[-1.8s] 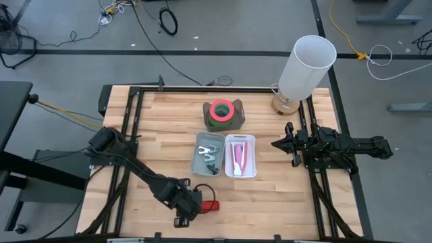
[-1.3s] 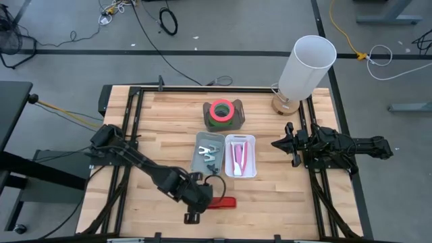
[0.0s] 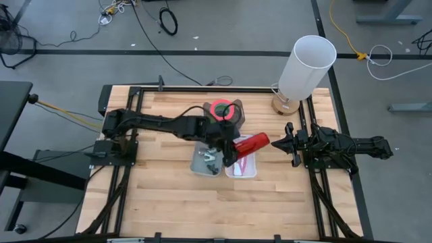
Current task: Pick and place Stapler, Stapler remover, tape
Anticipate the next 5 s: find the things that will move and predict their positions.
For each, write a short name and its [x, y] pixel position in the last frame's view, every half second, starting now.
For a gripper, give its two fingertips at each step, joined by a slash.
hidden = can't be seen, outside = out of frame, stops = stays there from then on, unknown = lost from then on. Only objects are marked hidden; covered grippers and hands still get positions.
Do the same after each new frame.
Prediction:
red and black stapler: [250, 146] [242, 150] [242, 151] [242, 153] [242, 155] [240, 153] [240, 154] stops
robot's left gripper: [237, 147]/[239, 153] [234, 149]/[238, 154] [229, 146]/[234, 149] [232, 150]/[238, 152] [236, 157]/[242, 157] [235, 155]/[241, 155] [234, 154]/[242, 155] [233, 154]/[244, 155] [238, 151]/[248, 152] [236, 138]/[244, 145] [233, 125]/[235, 129]

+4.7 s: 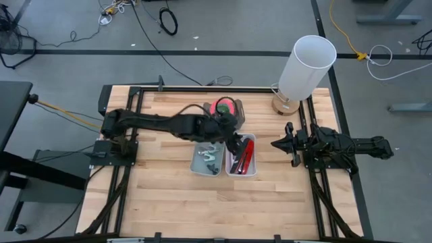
robot's left gripper: [235, 131]/[241, 137] [231, 127]/[232, 128] [226, 135]/[226, 135] [206, 139]/[206, 139] [186, 153]/[186, 153] [179, 158]/[179, 158] [176, 154]/[176, 154] [173, 153]/[173, 153] [170, 149]/[170, 149] stops

